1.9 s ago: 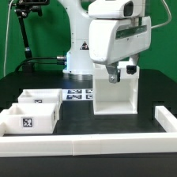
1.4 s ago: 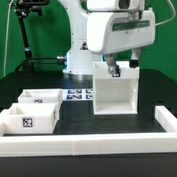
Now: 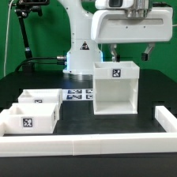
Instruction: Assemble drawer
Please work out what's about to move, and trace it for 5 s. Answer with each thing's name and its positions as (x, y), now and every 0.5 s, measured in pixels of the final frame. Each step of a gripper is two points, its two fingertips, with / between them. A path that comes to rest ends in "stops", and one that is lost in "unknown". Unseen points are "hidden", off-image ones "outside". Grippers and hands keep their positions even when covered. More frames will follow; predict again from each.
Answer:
white drawer housing: (116, 87) (116, 87) (115, 87) (114, 87) (111, 89) (106, 95) (105, 102) (104, 102) (109, 102) (117, 101) (128, 100)
robot gripper: (117, 62)/(144, 61) (118, 68)/(145, 68) (123, 70)/(142, 70) (131, 70)/(137, 70) (129, 71)/(133, 70) (126, 74)/(130, 73) (125, 79)/(130, 78) (126, 81)/(132, 81) (131, 83)/(136, 84) (135, 82)/(140, 84) (137, 85)/(140, 86)

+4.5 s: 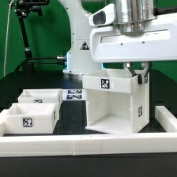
white drawer housing: (117, 101) (128, 100) (136, 102) (144, 103) (147, 106) (150, 109) stops
robot gripper: (135, 82)/(140, 84) (137, 85)/(140, 86) (141, 86)/(144, 88) (145, 88)/(147, 90) (148, 91)/(151, 94) (151, 94)/(154, 97) (150, 93)/(155, 98) (149, 90)/(159, 101) (140, 80)/(156, 89) (127, 68)/(149, 70) (104, 69)/(138, 66)

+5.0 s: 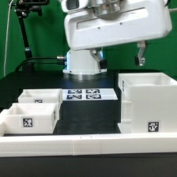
white drawer with knob: (32, 118) (32, 118) (32, 118) (32, 118) (32, 118) (32, 118) (32, 118) (32, 118) (34, 117) (35, 116) (37, 114)
robot gripper: (104, 69)/(138, 66) (82, 75)/(117, 70) (67, 82)/(102, 78) (53, 94)/(87, 93) (47, 100)/(80, 99) (44, 106)/(77, 105) (42, 116)/(73, 116) (47, 119)/(69, 119) (54, 119)/(61, 119) (56, 119)/(60, 119) (59, 116)/(64, 116)

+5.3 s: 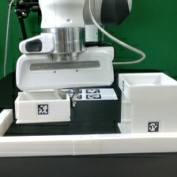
white drawer with knob: (44, 106) (48, 111) (57, 113) (65, 115) (80, 117) (86, 119) (97, 123) (98, 124) (101, 125) (104, 126) (106, 127)
robot gripper: (66, 107)/(71, 107) (65, 109)/(69, 107) (66, 110)/(69, 108) (65, 112)/(68, 110) (69, 115)/(70, 112) (73, 117)/(73, 114) (85, 119)/(85, 117) (87, 121)/(87, 118) (89, 122)/(89, 119) (92, 124)/(92, 121) (94, 124)/(93, 121)

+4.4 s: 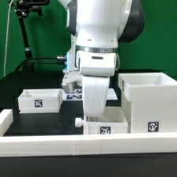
white drawer with knob: (104, 126) (105, 127) (107, 127) (107, 126) (107, 126) (106, 126) (106, 126) (108, 127) (107, 127) (105, 127) (108, 126)
robot gripper: (92, 124)/(91, 121) (93, 124)/(93, 121) (95, 124)/(95, 121) (95, 123)/(95, 120) (95, 123)/(95, 120) (95, 124)/(94, 121) (94, 124)/(94, 121) (96, 124)/(95, 121) (96, 124)/(95, 121) (93, 124)/(93, 121) (95, 124)/(94, 121)

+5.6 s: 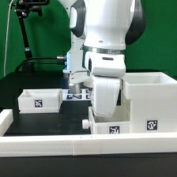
white drawer with knob: (111, 126) (114, 127) (113, 127) (113, 127) (113, 127) (113, 127) (113, 127) (113, 127) (113, 127) (117, 127) (133, 126)
robot gripper: (98, 124)/(96, 121) (101, 124)/(99, 121) (100, 120)/(99, 117) (92, 110)/(92, 107) (77, 107)/(77, 105) (70, 116)/(70, 113) (80, 126)/(80, 123) (81, 126)/(81, 123) (80, 127)/(79, 125) (83, 129)/(82, 126) (99, 128)/(99, 125)

